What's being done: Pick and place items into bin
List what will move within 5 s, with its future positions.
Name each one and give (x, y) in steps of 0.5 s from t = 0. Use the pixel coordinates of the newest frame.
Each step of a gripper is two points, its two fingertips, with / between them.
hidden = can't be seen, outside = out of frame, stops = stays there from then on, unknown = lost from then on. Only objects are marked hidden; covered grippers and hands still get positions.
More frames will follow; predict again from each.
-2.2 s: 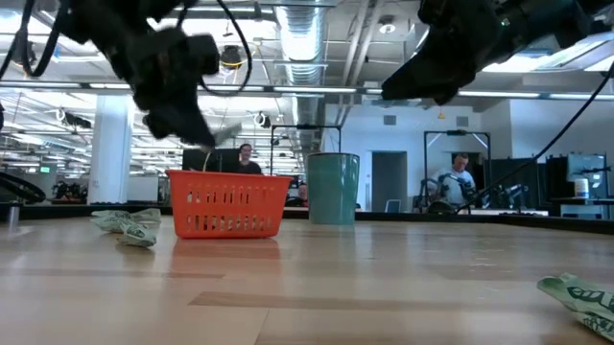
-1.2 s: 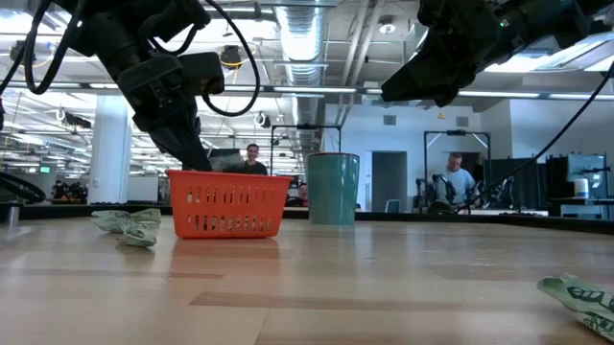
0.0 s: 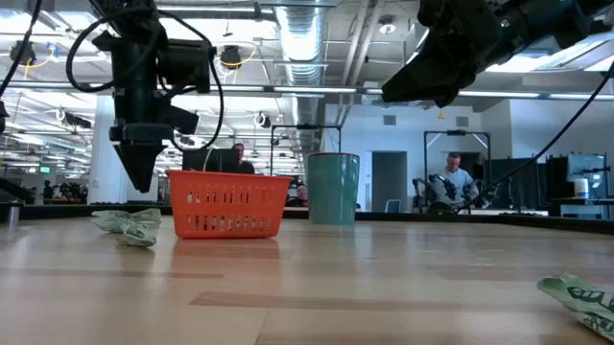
green paper packet: (144, 218) (144, 218) (144, 218) (175, 181) (225, 120) (228, 149) (228, 211) (230, 218) stops
robot's left gripper: (140, 190)/(144, 193) (127, 221)/(129, 226) (128, 225)/(127, 227) (152, 208)/(152, 208) (229, 122)/(229, 122) (226, 162)/(226, 162) (228, 163)/(226, 160) (232, 157)/(227, 152) (240, 73)/(235, 66) (235, 69)/(228, 61) (235, 71)/(228, 62)
robot's right gripper: (382, 92)/(382, 99) (382, 92)/(382, 99) (382, 92)/(382, 99) (382, 92)/(382, 99) (383, 93)/(382, 99) (383, 93)/(382, 99) (383, 93)/(382, 99) (413, 137)/(412, 142) (537, 173)/(542, 180) outside outside

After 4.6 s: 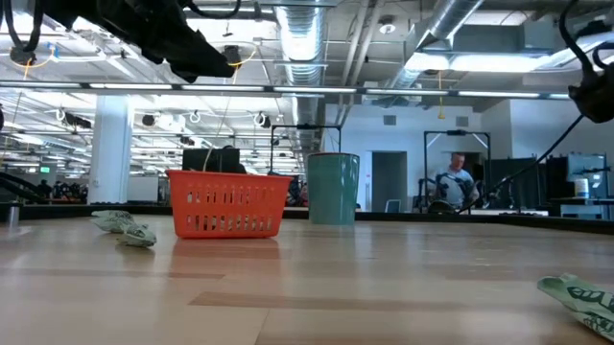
green paper packet: hidden hidden hidden hidden hidden hidden hidden (292, 82) (271, 144) (249, 206) (249, 206)
robot's left gripper: (235, 70)/(228, 62) (235, 72)/(228, 63) (235, 74)/(228, 65) (235, 74)/(228, 65) (231, 80)/(225, 71) (229, 84)/(223, 75) (224, 92)/(218, 83) (185, 136)/(180, 128) (133, 166)/(129, 160) (134, 174)/(132, 168) (105, 224)/(116, 220)
robot's right gripper: outside outside outside outside outside (610, 192)/(610, 192) (367, 74)/(367, 74) (273, 96)/(273, 98) (237, 103)/(237, 108) (263, 108)/(265, 119) (327, 104)/(328, 109)

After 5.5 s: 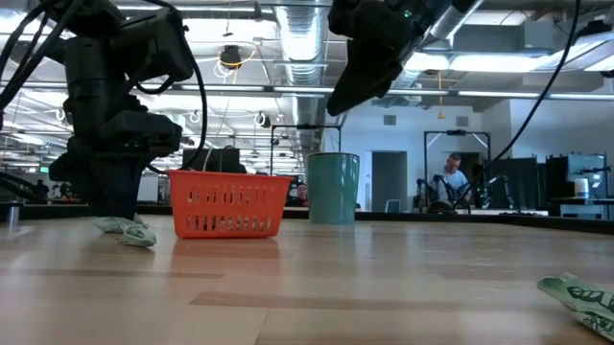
green paper packet: (126, 220) (126, 220) (124, 218) (126, 220) (136, 221) (138, 221) (138, 219) (139, 219) (144, 216) (153, 174) (216, 100)
robot's left gripper: (119, 232)/(131, 228) (121, 231)/(134, 228) (90, 231)/(102, 234) (117, 223)/(129, 220) (129, 220)/(144, 218) (134, 198)/(133, 197) (141, 206)/(124, 211) (140, 226)/(123, 231) (142, 225)/(139, 226) (161, 177)/(161, 177) (221, 110)/(221, 110)
robot's right gripper: (329, 109)/(331, 114) (332, 110)/(332, 114) (332, 108)/(333, 113) (333, 108)/(333, 113) (335, 111)/(336, 115) (338, 113)/(338, 117) (342, 116)/(342, 120) (342, 116)/(342, 120) (342, 116)/(342, 120) (355, 125)/(354, 129) (371, 134)/(370, 137)

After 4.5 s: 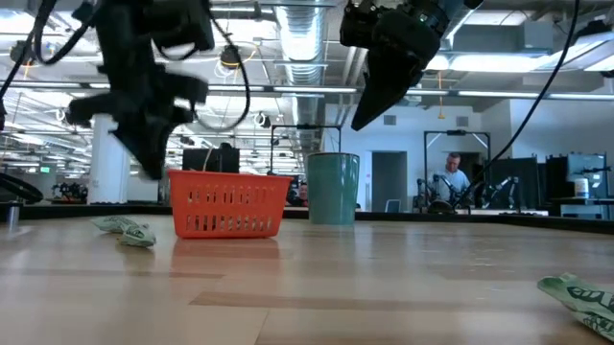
green paper packet: (153, 174) (216, 100) (221, 150) (221, 182) (221, 213) stops
robot's left gripper: (161, 177)/(161, 177) (221, 110)/(221, 110) (225, 158)/(225, 158) (227, 160)/(223, 158) (222, 164)/(213, 162) (222, 163)/(213, 162) (222, 163)/(213, 162) (222, 163)/(213, 162) (221, 161)/(212, 159) (210, 116)/(203, 112) (183, 120)/(176, 117)
robot's right gripper: (355, 125)/(354, 129) (371, 134)/(370, 137) (410, 147)/(408, 149) (521, 118)/(514, 121) outside outside outside outside outside (545, 163)/(544, 163) (279, 78)/(279, 78)

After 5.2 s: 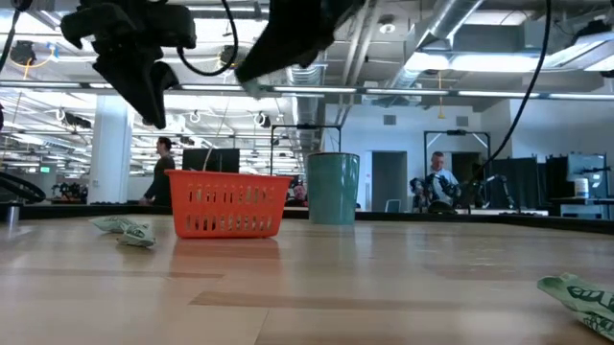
green paper packet: (117, 225) (117, 225) (117, 225) (117, 225) (118, 224) (120, 220) (122, 216) (133, 163) (187, 154) (218, 173) (213, 196)
green paper packet: (250, 84) (231, 139) (219, 182) (219, 203) stops
robot's left gripper: (163, 128)/(157, 123) (131, 163)/(122, 157) (134, 181)/(122, 176) (126, 179)/(103, 174) (117, 223)/(90, 225) (114, 237)/(92, 241) (108, 231)/(107, 231) (120, 169)/(120, 169) (191, 154)/(191, 154) (211, 164)/(211, 164) (212, 166)/(206, 166)
robot's right gripper: (244, 76)/(244, 76) (230, 113)/(230, 113) (232, 113)/(233, 120) (326, 69)/(324, 74) (414, 65)/(411, 70) (410, 65)/(409, 70) (411, 67)/(410, 71) (412, 68)/(410, 72) (412, 68)/(411, 72) (417, 82)/(415, 85) (428, 91)/(426, 95)

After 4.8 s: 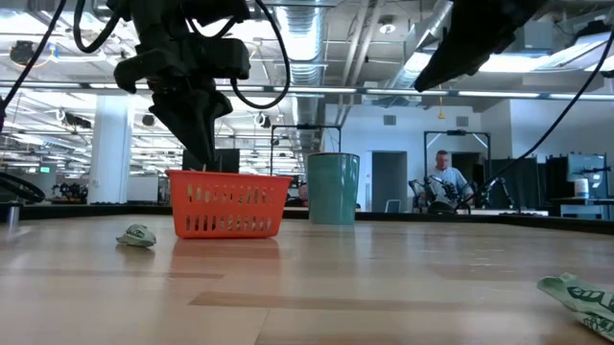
robot's left gripper: (214, 164)/(209, 164) (203, 169)/(196, 169) (204, 169)/(197, 169) (204, 168)/(197, 169) (204, 168)/(197, 169) (204, 168)/(198, 169) (204, 168)/(197, 169) (181, 174)/(174, 174) (131, 174)/(119, 172) (143, 150)/(127, 153) (120, 153)/(96, 156)
robot's right gripper: (418, 86)/(417, 89) (549, 118)/(542, 124) outside outside outside outside outside outside (447, 129)/(446, 129) (282, 74)/(282, 75) (252, 120)/(252, 121)

